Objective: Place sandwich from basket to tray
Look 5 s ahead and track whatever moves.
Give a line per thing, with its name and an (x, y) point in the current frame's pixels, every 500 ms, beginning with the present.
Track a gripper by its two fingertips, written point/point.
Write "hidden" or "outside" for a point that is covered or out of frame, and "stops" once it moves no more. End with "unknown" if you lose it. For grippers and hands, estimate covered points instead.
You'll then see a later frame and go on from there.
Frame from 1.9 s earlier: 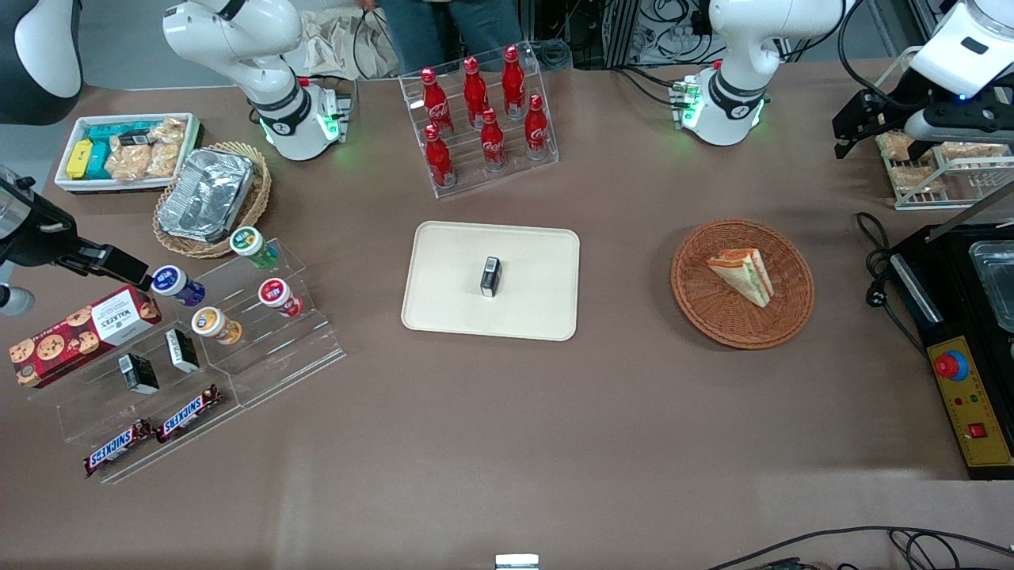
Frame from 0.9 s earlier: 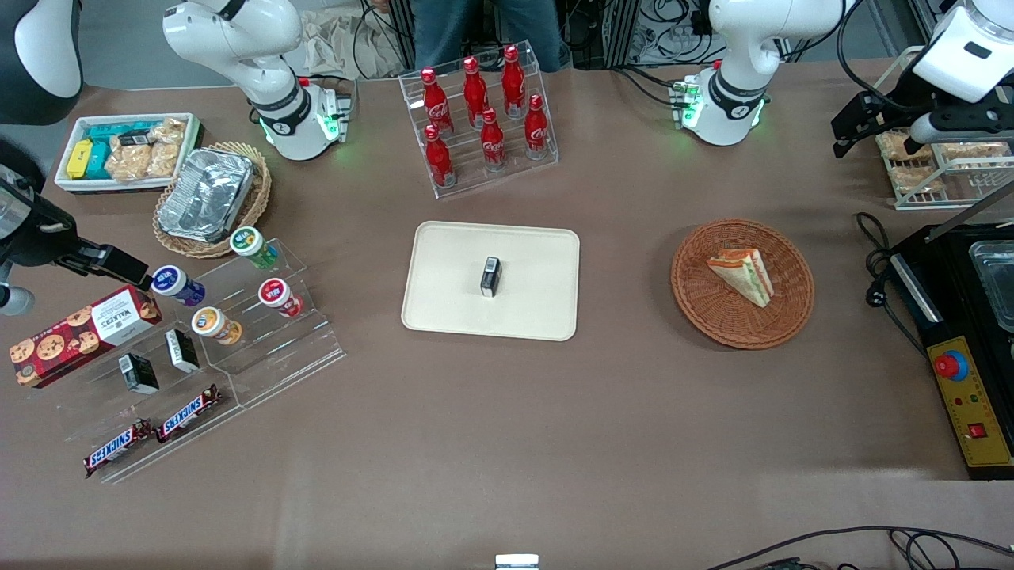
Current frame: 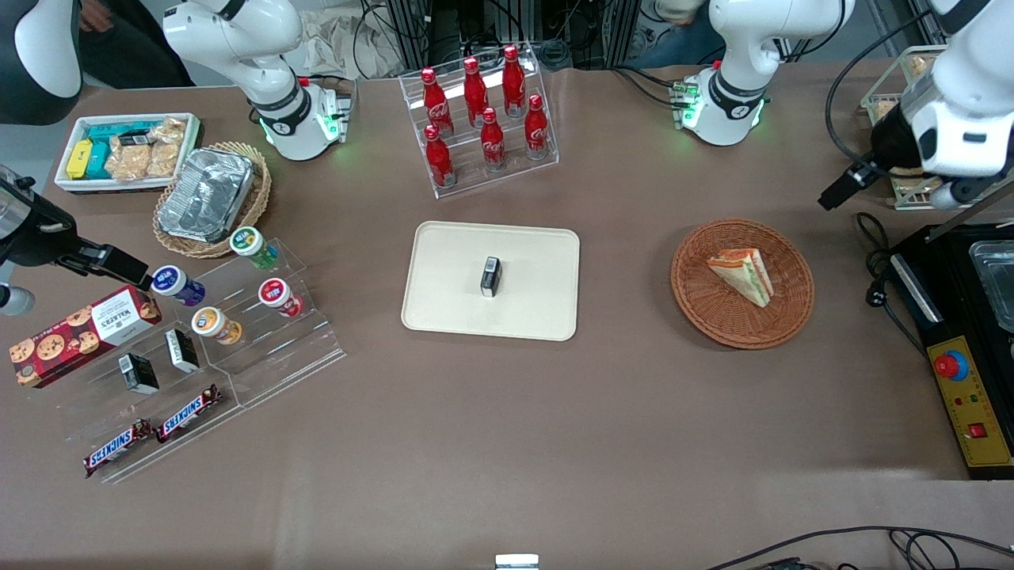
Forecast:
wrapped triangular sandwich: (743, 275) (743, 275) (743, 275) (743, 275) (743, 275) (743, 275) (743, 275) (748, 274) (754, 272) (764, 262) (778, 243)
gripper: (827, 207)/(867, 173) (803, 243)/(833, 206) (765, 267)/(793, 235) (752, 272)/(778, 241) (744, 274)/(769, 245) (740, 277)/(764, 249) (737, 281)/(761, 253) (735, 280)/(755, 257) (742, 277)/(751, 268) (776, 247)/(784, 242) (815, 217)/(826, 214)

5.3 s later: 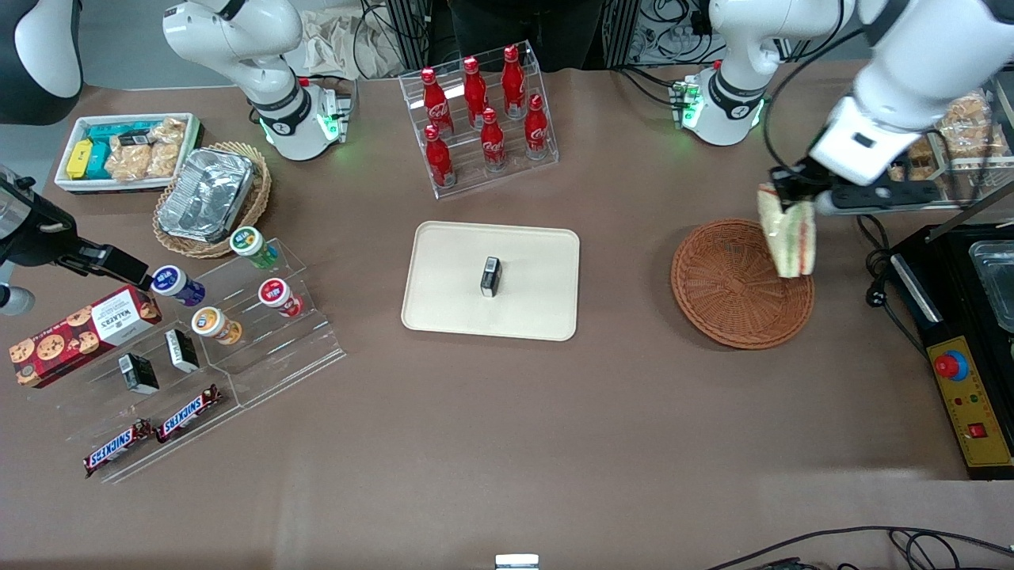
wrapped triangular sandwich: (787, 231) (724, 232) (671, 238) (630, 250) (602, 265) (576, 276) (557, 283) stops
gripper: (785, 210)/(797, 209) (718, 204)/(731, 205) (659, 209)/(671, 210) (630, 223)/(641, 225) (597, 242)/(607, 244) (573, 254)/(583, 255) (548, 263)/(558, 265) (549, 271)/(558, 272) (549, 273)/(557, 274) (538, 273)/(567, 277) (549, 274)/(596, 278)

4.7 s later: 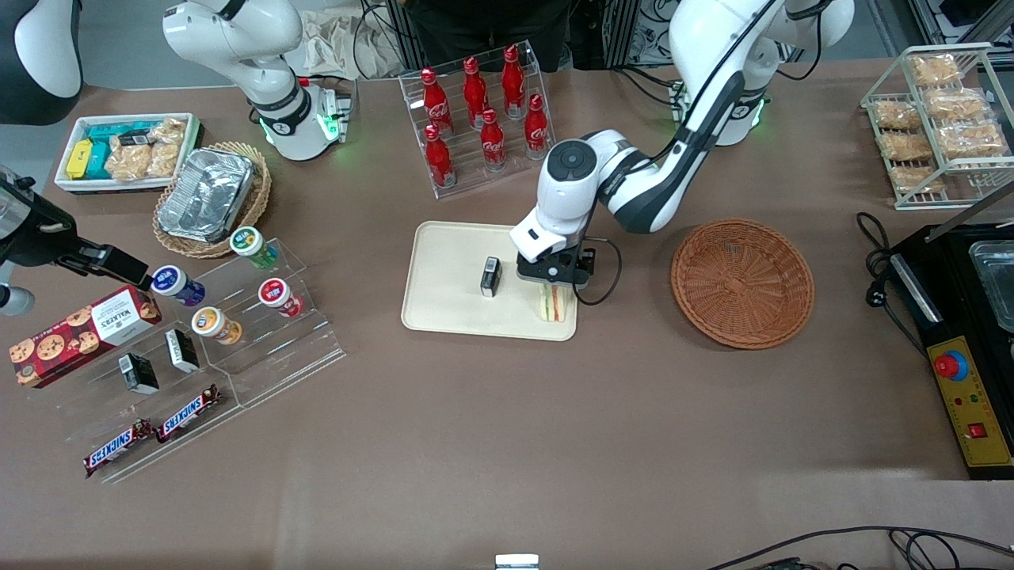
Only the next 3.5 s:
gripper: (533, 274)/(573, 280) (566, 268)/(616, 271) (631, 261)/(690, 261) (670, 248)/(733, 250) (738, 221)/(806, 224) (777, 205)/(844, 203) (789, 214)/(855, 212) (800, 222)/(867, 226)

